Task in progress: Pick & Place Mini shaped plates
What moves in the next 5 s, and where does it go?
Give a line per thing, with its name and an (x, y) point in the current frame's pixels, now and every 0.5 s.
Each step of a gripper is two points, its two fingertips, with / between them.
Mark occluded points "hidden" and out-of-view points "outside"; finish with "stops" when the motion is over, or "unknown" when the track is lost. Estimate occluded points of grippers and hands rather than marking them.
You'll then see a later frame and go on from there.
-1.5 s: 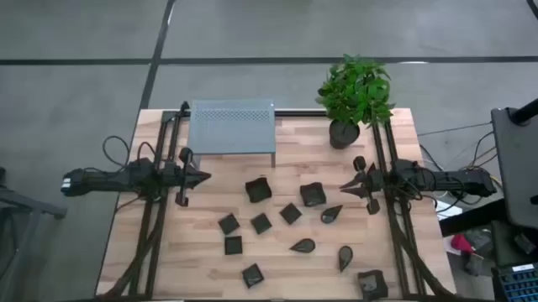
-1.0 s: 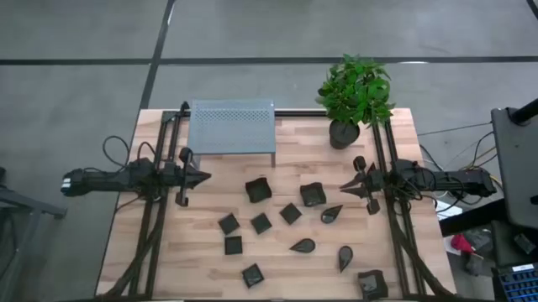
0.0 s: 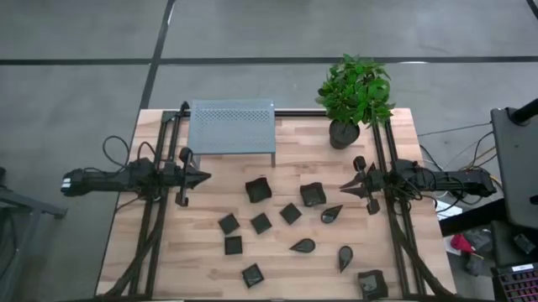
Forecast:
robot's right gripper: (339, 191)/(339, 189) (339, 191)/(339, 189) (339, 190)/(339, 189) (341, 188)/(340, 187) (336, 186)/(335, 184) (330, 192)/(328, 185) (318, 195)/(317, 188) (313, 203)/(313, 197) (314, 210)/(313, 204) (315, 207)/(315, 201) (315, 204)/(315, 204)

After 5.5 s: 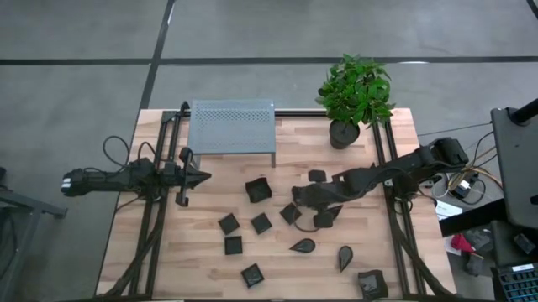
black wavy square dish: (304, 195) (289, 172) (273, 149) (256, 133) (256, 126) stops
robot's right gripper: (305, 203)/(305, 203) (294, 194)/(294, 194) (275, 161)/(275, 161) (257, 143)/(257, 143) (257, 137)/(257, 136) (257, 156)/(256, 149) (267, 197)/(265, 191) (266, 209)/(264, 204) (264, 206)/(263, 200) (262, 203)/(261, 199) (264, 201)/(263, 197)

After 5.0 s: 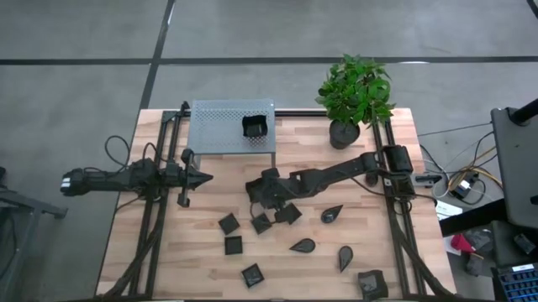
black wavy square dish: (258, 190) (258, 190) (258, 190) (259, 190) (259, 190) (259, 190) (258, 190) (258, 192) (257, 197) (256, 204) (256, 208)
robot's right gripper: (264, 201)/(263, 197) (264, 199)/(263, 197) (263, 199)/(262, 198) (263, 202)/(262, 200) (264, 202)/(263, 200) (264, 201)/(264, 199) (264, 200)/(264, 200) (260, 198)/(260, 198) (261, 207)/(261, 207) (259, 212)/(259, 212) (254, 208)/(254, 208)

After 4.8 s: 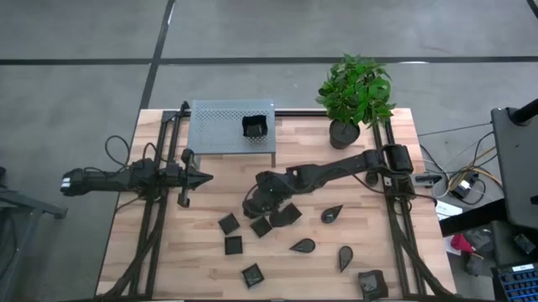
robot's right gripper: (256, 209)/(256, 209) (258, 214)/(258, 214) (262, 222)/(259, 215) (261, 222)/(259, 217) stops

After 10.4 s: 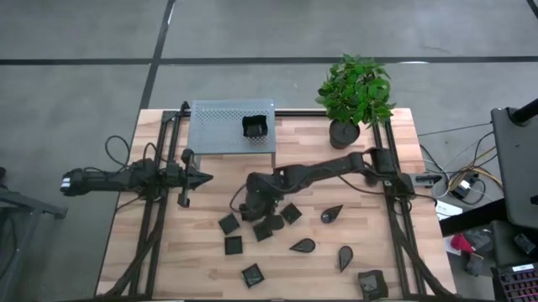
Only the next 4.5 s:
black wavy square dish: (252, 211) (254, 218) stops
robot's right gripper: (255, 218)/(255, 218) (257, 223)/(257, 223) (260, 226)/(260, 226) stops

